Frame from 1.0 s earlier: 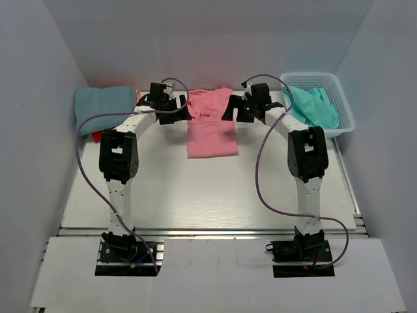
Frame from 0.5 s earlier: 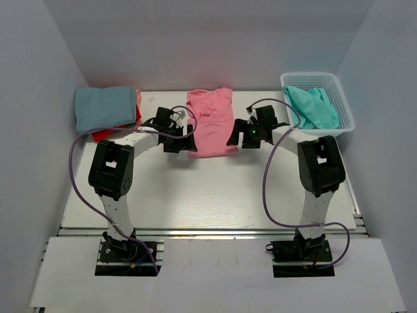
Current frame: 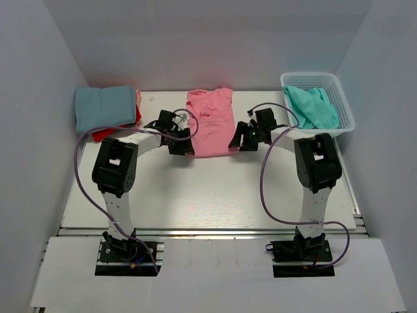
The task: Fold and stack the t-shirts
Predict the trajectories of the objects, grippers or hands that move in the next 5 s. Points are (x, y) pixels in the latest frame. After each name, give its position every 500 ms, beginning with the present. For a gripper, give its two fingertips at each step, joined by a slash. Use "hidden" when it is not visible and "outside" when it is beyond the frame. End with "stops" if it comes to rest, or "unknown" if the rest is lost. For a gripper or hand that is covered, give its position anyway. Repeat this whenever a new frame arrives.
pink t-shirt: (212, 123) (212, 129) (214, 143) (216, 156) (218, 155) (215, 152) (214, 150) (214, 150) (214, 151) stops
robot's left gripper: (185, 154)/(195, 153) (194, 162)/(194, 162) (197, 170)/(197, 170) (195, 166)/(195, 166) (193, 148)/(193, 148) (187, 140)/(187, 140) (175, 135)/(189, 129) (180, 128)/(194, 124) (190, 142)/(202, 137) (190, 132)/(203, 129) (179, 134)/(194, 133)
robot's right gripper: (229, 146)/(239, 149) (233, 154)/(233, 154) (242, 161)/(242, 161) (246, 156)/(246, 156) (241, 133)/(241, 133) (235, 126)/(235, 126) (225, 116)/(235, 119) (228, 119)/(241, 120) (220, 138)/(231, 141) (221, 143)/(231, 146) (226, 137)/(240, 137)

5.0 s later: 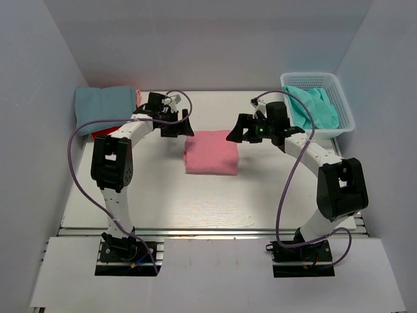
pink t-shirt: (211, 153) (212, 153) (212, 152) (202, 141) (171, 109) (138, 95) (120, 98) (112, 104) (108, 106) stops
robot's left gripper: (178, 136)/(194, 135) (188, 155)/(201, 154) (196, 155)/(198, 155) (187, 135)/(188, 135) (162, 95)/(163, 96) (123, 82)/(125, 82) (103, 90)/(105, 91) (88, 102)/(91, 103) (75, 102)/(97, 101) (120, 89)/(141, 87) (164, 157)/(183, 159)
robot's right gripper: (227, 138)/(241, 138) (231, 144)/(246, 144) (233, 144)/(249, 144) (235, 144)/(251, 144) (235, 143)/(251, 142) (234, 140)/(249, 140) (231, 135)/(246, 135) (229, 132)/(244, 132) (228, 131)/(243, 132) (230, 139)/(244, 139) (237, 157)/(251, 155)

